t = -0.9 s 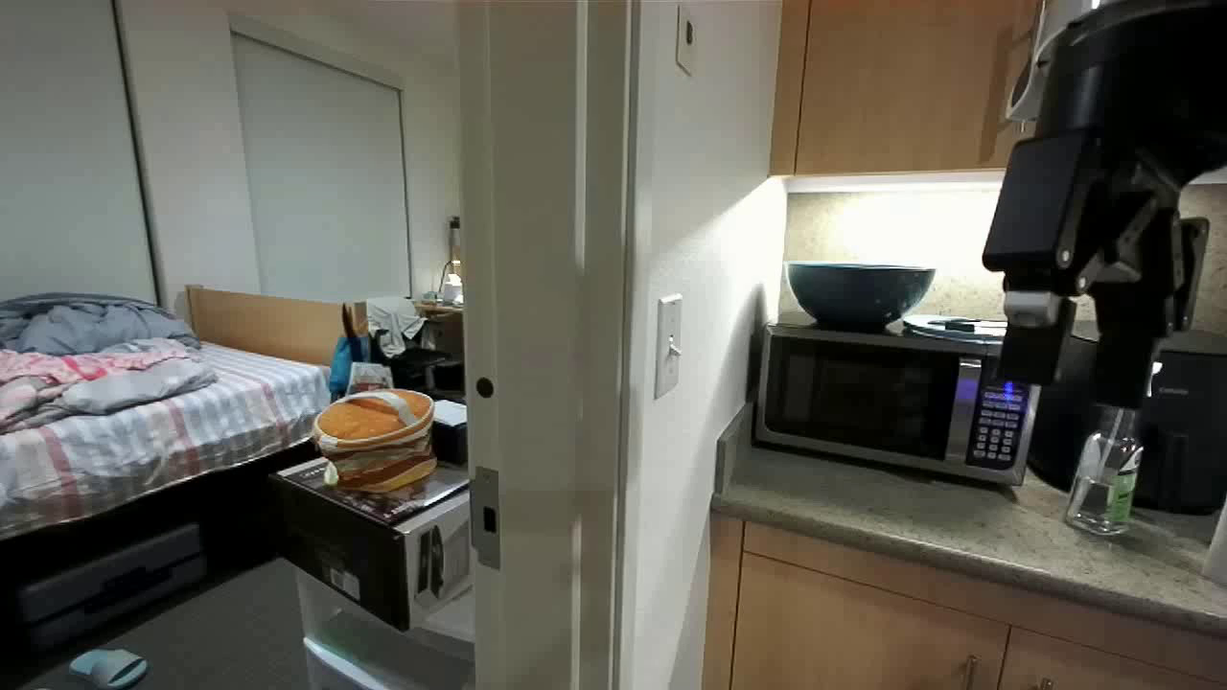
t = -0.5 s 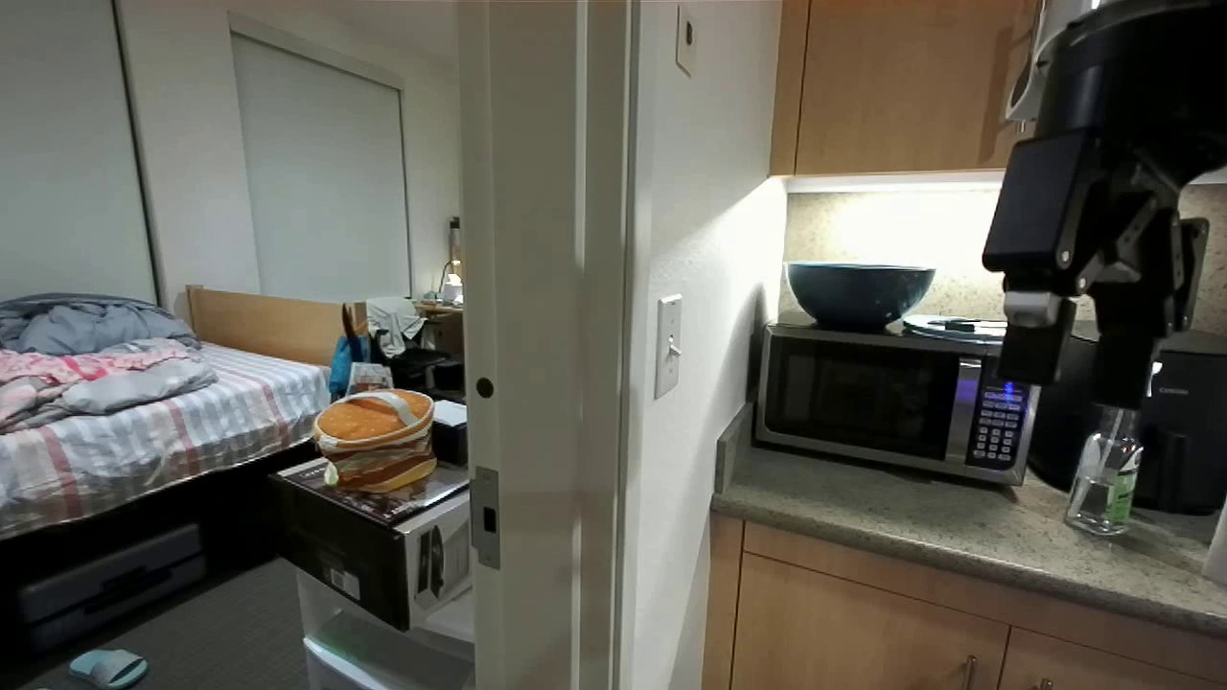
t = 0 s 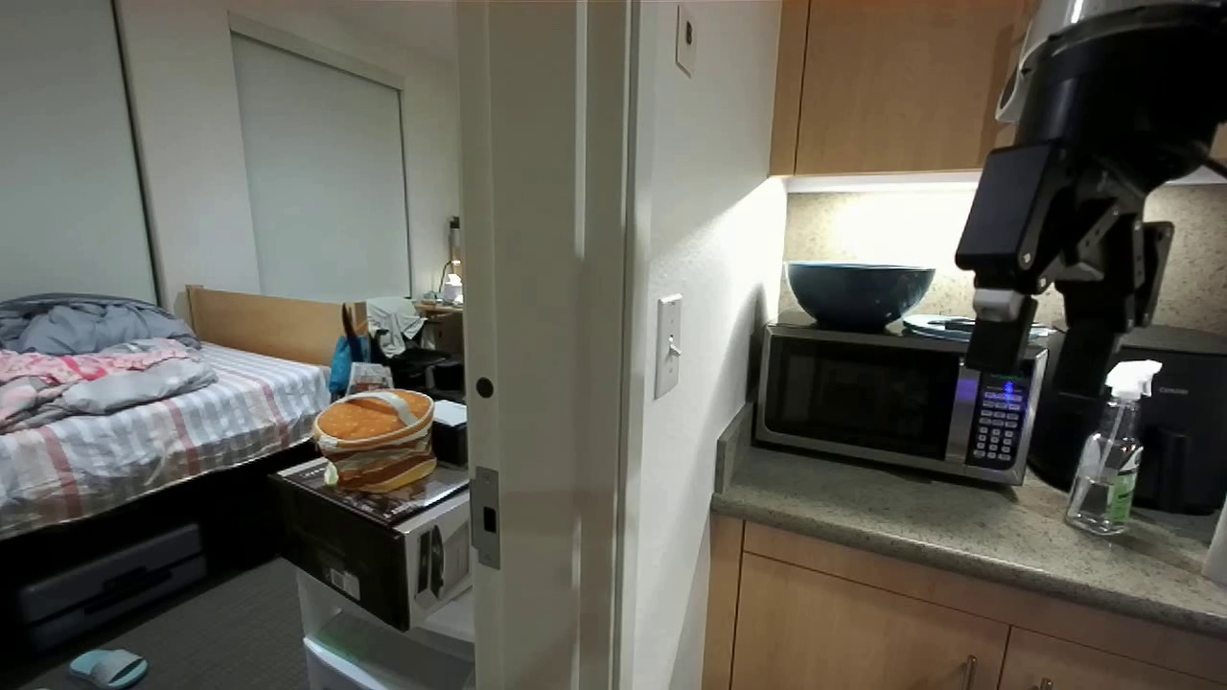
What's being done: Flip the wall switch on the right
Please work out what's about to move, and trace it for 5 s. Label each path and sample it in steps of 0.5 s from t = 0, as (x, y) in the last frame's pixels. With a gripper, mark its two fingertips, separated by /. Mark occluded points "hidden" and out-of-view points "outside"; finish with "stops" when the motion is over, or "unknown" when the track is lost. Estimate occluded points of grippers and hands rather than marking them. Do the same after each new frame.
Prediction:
gripper: (1074, 396)/(993, 376) (906, 355)/(837, 338) (885, 356)/(815, 340) (826, 333)/(761, 314) (821, 358)/(757, 343) (807, 361)/(744, 346) (779, 398)/(717, 386) (753, 405)/(693, 392) (738, 385)/(679, 371) (733, 377)/(673, 362) (733, 377)/(673, 362)

